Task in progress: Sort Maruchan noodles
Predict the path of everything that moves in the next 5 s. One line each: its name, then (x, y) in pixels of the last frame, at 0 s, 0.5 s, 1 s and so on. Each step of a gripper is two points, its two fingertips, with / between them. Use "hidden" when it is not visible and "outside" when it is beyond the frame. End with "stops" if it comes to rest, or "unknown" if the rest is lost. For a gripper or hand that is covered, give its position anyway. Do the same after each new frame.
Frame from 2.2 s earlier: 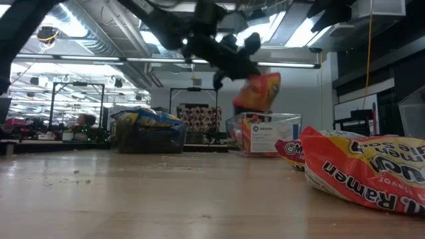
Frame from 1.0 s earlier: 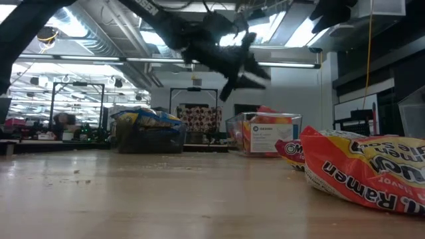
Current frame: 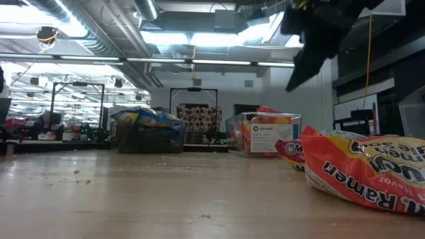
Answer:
dark red Maruchan ramen packet: (323, 151) (323, 151) (323, 151) (323, 151) (323, 151) (323, 151) (326, 152) (331, 152) (334, 136) (337, 94) (351, 66)
robot's left gripper: outside outside outside outside (241, 25)/(243, 16) (288, 89)/(290, 76) (309, 128)/(320, 121) (310, 167)/(326, 164) (311, 167)/(317, 164) (313, 139)/(313, 139) (307, 48)/(307, 48)
robot's right gripper: (290, 78)/(286, 89) (291, 128)/(290, 130) (292, 136)/(290, 140) (287, 100)/(286, 108) outside/(301, 0) outside outside outside outside outside outside

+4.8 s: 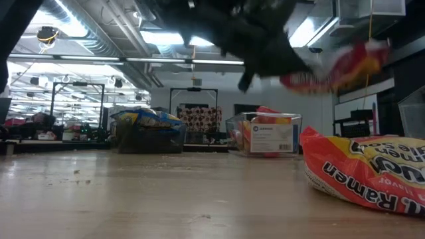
dark red Maruchan ramen packet: (339, 68) (368, 63) (398, 58) (411, 43) (414, 33) (416, 33) (420, 53) (423, 65) hidden hidden hidden
robot's left gripper: (311, 82)/(311, 82) (325, 2)/(325, 2) (384, 10)/(384, 10) (406, 42)/(406, 42) (410, 30)/(410, 30) (413, 22)/(413, 22) outside outside outside outside outside

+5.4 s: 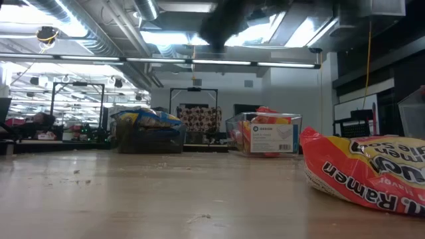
orange Maruchan ramen packet: (373, 172) (373, 172) (373, 172) (368, 172) (363, 173) (361, 171) (368, 165) (373, 122) (362, 48) (313, 47) (276, 70)
robot's left gripper: outside (391, 99)/outside (405, 109)/outside (268, 112)/(326, 83) (275, 149)/(327, 138) (287, 192)/(345, 191) (316, 188)/(321, 187) (356, 111)/(360, 109) outside (305, 3)/(308, 1) (270, 52)/(271, 51)

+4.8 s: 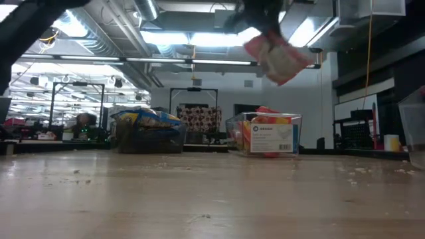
orange Maruchan ramen packet: (278, 58) (273, 88) (274, 111) (272, 115) (273, 112) stops
robot's left gripper: (280, 36)/(281, 36) (271, 71)/(273, 71) (263, 105)/(265, 105) (257, 115)/(262, 114) (264, 106)/(276, 100) (245, 92)/(257, 88) outside outside (111, 0)/outside (99, 23)/(92, 6) (100, 53)/(94, 37)
robot's right gripper: outside outside outside outside outside outside outside outside outside/(373, 19) (364, 4)/(355, 36) (348, 39)/(336, 69)

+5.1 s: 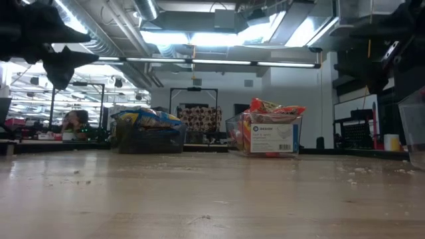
robot's left gripper: (99, 59)/(92, 43) (83, 22)/(60, 5) (82, 38)/(60, 24) stops
robot's right gripper: (349, 38)/(336, 69) (348, 43)/(335, 68) (344, 49)/(334, 68) stops

